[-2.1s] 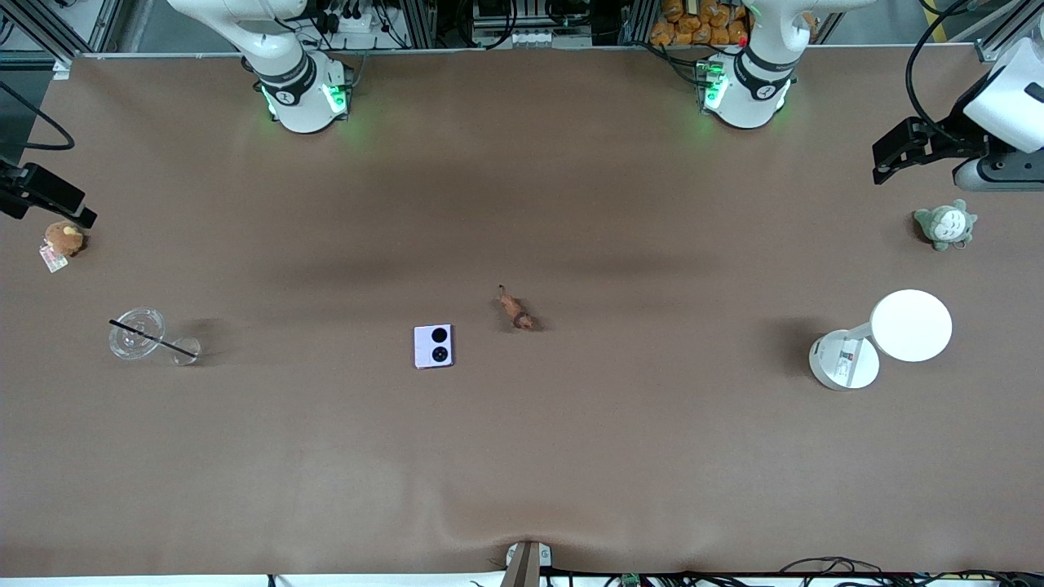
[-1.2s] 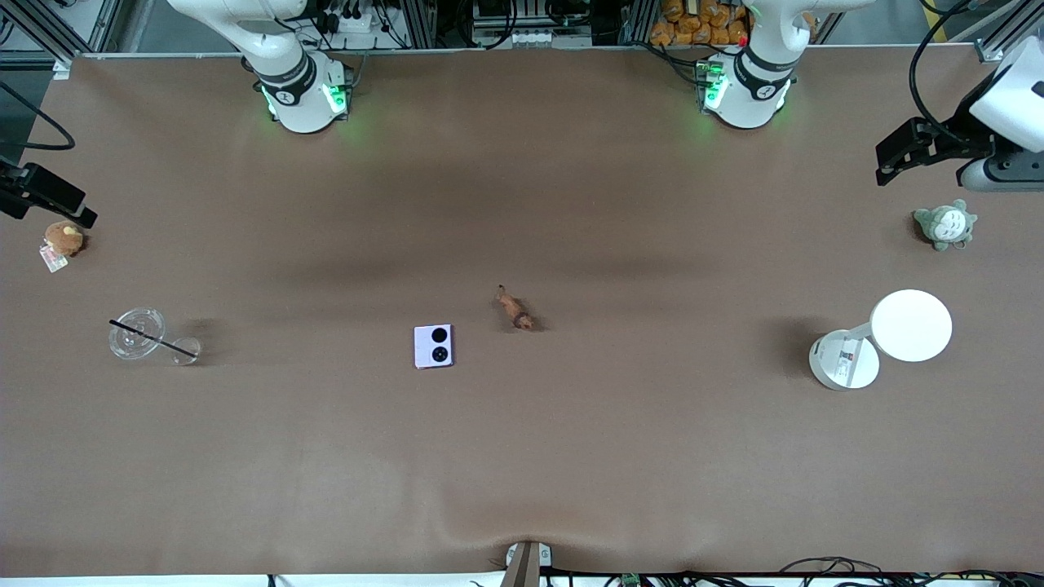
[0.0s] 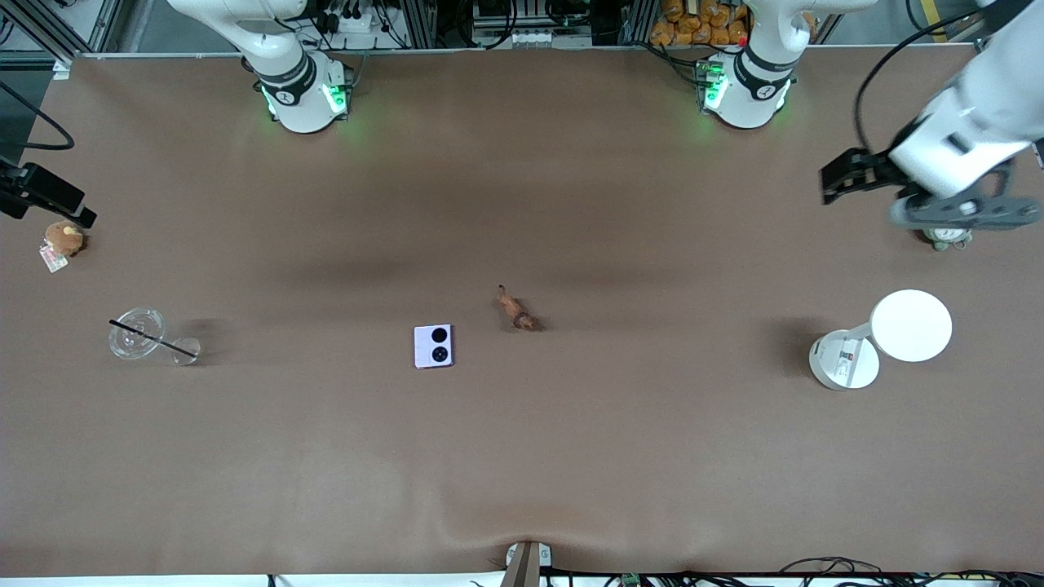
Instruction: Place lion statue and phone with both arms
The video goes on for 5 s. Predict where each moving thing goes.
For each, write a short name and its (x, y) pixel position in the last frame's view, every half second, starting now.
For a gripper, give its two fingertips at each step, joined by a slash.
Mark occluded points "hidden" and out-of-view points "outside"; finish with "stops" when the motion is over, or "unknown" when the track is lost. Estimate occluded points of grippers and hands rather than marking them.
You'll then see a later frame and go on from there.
robot's left gripper: (827, 201)/(896, 203) (736, 248)/(799, 250) (672, 259)/(731, 255) (614, 270)/(669, 259) (579, 276)/(630, 262) (544, 280)/(590, 261) (517, 292)/(557, 268) (498, 300)/(532, 272) (499, 321)/(531, 294) (505, 321)/(524, 308) (512, 329)/(526, 322)

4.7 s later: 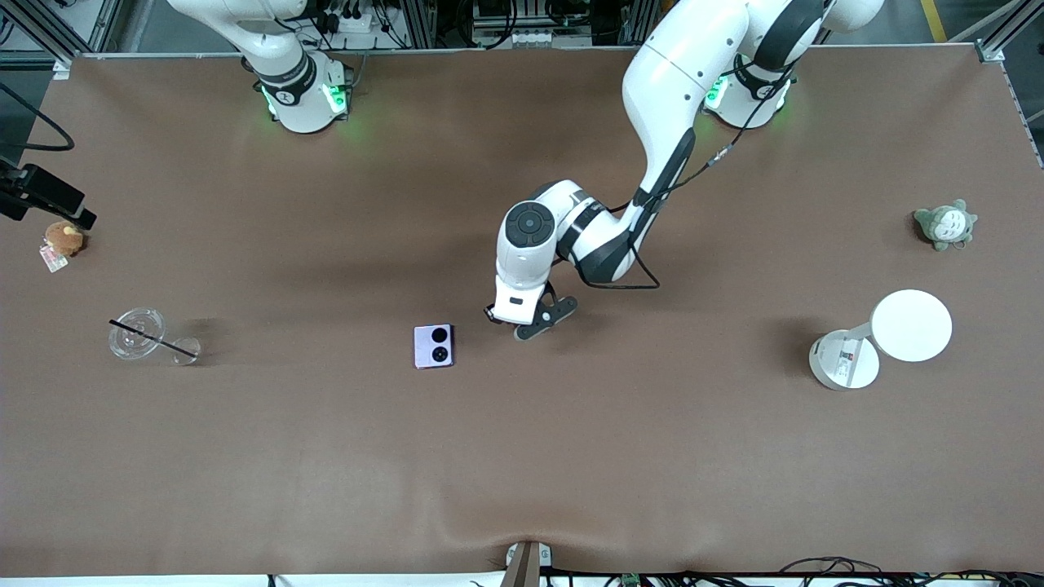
lavender flip phone: (432, 346) (432, 346) (432, 346) (432, 346) (432, 346) (432, 346) (432, 346) (432, 346) (432, 346) (432, 346) (405, 357)
robot's left gripper: (508, 321)/(521, 312) (527, 334)/(543, 327) (606, 337)/(624, 334) (690, 338)/(708, 338) (739, 346)/(757, 348) (765, 360)/(783, 363) (764, 364)/(783, 368) (769, 362)/(817, 372) (822, 324)/(880, 334) (862, 267)/(931, 269) (884, 188)/(956, 184)
robot's right gripper: (26, 215)/(90, 223) (27, 215)/(91, 223) (33, 220)/(97, 228) (120, 274)/(180, 278) (266, 329)/(318, 334) (340, 338)/(386, 335) (388, 348)/(432, 341) (403, 354)/(445, 346) (412, 355)/(454, 347) (414, 354)/(455, 346) (401, 360)/(438, 355)

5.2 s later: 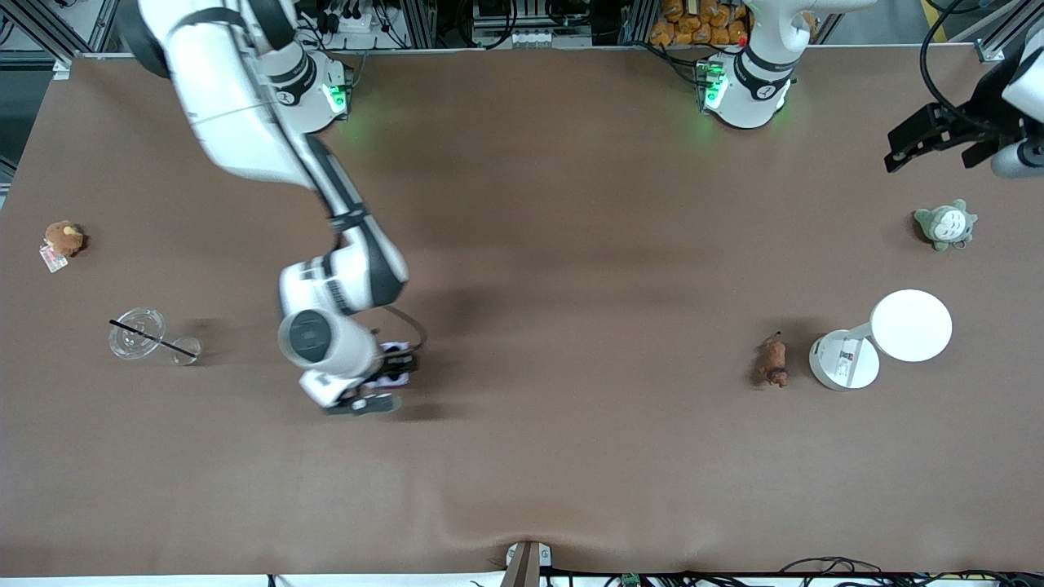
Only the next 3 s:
lavender flip phone: (388, 364) (276, 384) (236, 385) (233, 380) (232, 373) stops
robot's left gripper: (890, 169)/(962, 164) (892, 163)/(963, 156) (897, 172)/(967, 165) (914, 175)/(983, 166) (926, 172)/(995, 161) (886, 167)/(955, 160) (878, 166)/(947, 159)
robot's right gripper: (369, 371)/(407, 368) (233, 393)/(272, 390) (218, 394)/(255, 394) (217, 383)/(253, 384) (211, 376)/(247, 378) (189, 393)/(231, 395) (111, 369)/(170, 365)

